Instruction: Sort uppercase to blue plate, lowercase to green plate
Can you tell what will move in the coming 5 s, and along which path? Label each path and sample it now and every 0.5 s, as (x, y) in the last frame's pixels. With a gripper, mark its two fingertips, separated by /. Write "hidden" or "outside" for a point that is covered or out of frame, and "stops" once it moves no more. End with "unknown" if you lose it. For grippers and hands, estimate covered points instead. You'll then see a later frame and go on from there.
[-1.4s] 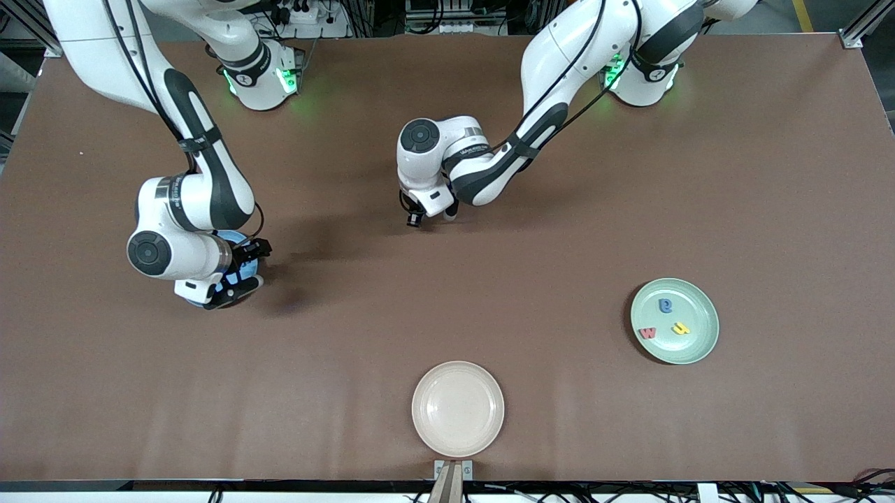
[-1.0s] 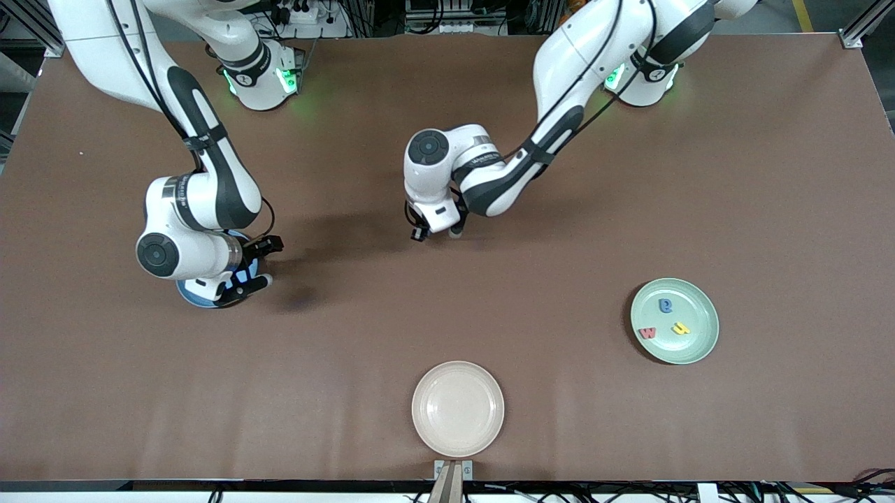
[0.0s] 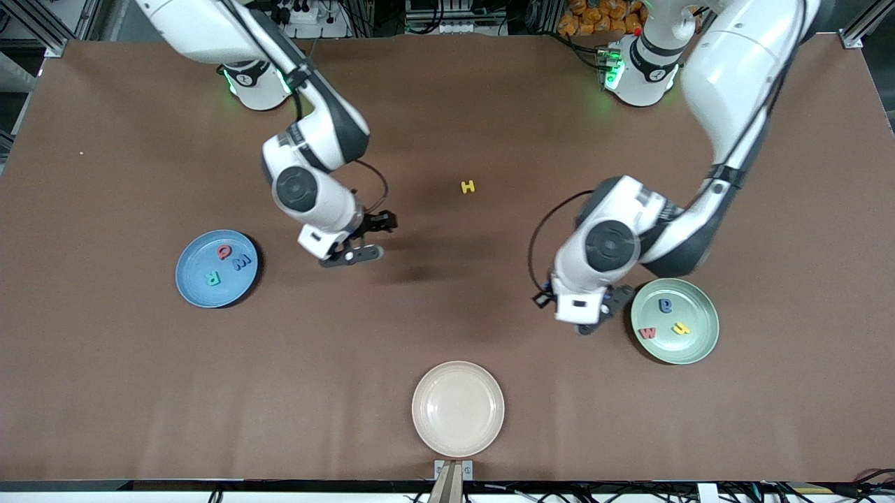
robot's left gripper: (549, 294)/(557, 287) (643, 301)/(655, 297) (669, 298)/(679, 294) (683, 305)/(697, 302) (680, 317)/(711, 311) (708, 309)/(755, 307) (723, 265)/(781, 263) (744, 251)/(803, 246) (759, 221)/(821, 218) (750, 208)/(815, 207) (747, 207)/(808, 208)
robot's right gripper: (355, 235)/(388, 229) (413, 213)/(446, 206) (444, 195)/(475, 188) (449, 190)/(479, 184) (451, 192)/(475, 186) (453, 194)/(476, 189) (458, 195)/(477, 192) (457, 195)/(478, 192) (457, 194)/(477, 191) (458, 191)/(478, 188) (463, 189)/(475, 187)

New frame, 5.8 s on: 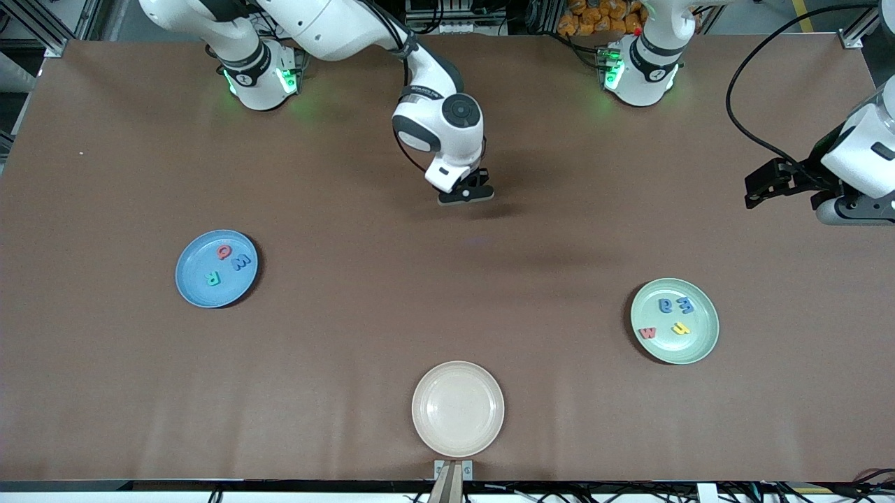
robot's left gripper: (749, 204)/(809, 205) (750, 204)/(811, 204) (755, 204)/(817, 204) (756, 204)/(818, 204) (756, 204)/(818, 204) (758, 204)/(820, 204) (760, 204)/(822, 203) (765, 203)/(828, 203) stops
robot's right gripper: (454, 195)/(466, 194) (418, 216)/(430, 213) (354, 254)/(367, 249) (292, 271)/(305, 265) (229, 271)/(241, 263) (196, 255)/(207, 247) (196, 257)/(207, 249) (191, 261)/(209, 249) (179, 265)/(201, 253) (150, 259)/(180, 249) (93, 224)/(144, 213)

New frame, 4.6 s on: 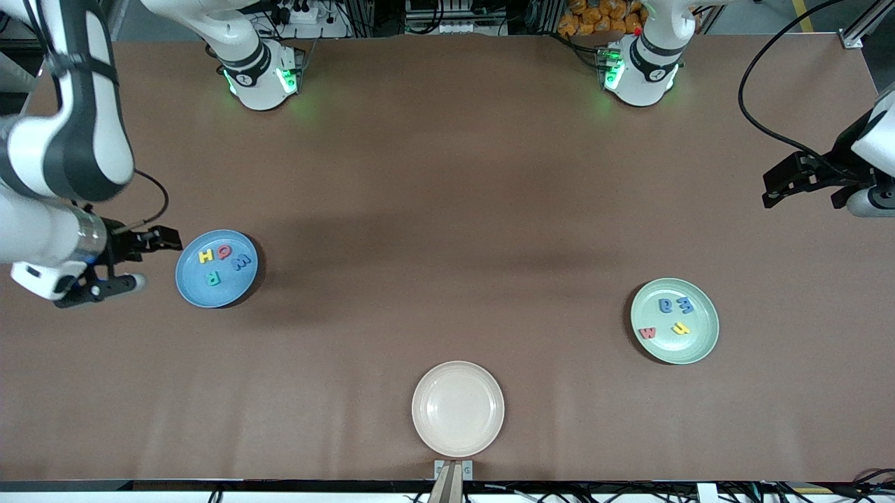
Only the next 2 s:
robot's left gripper: (767, 204)/(830, 203) (767, 204)/(831, 203) (762, 204)/(823, 202) (755, 199)/(815, 195) (754, 199)/(813, 194)
robot's right gripper: (142, 254)/(178, 244) (82, 219)/(134, 207) (55, 198)/(110, 187) (42, 198)/(99, 190) (42, 195)/(98, 187)

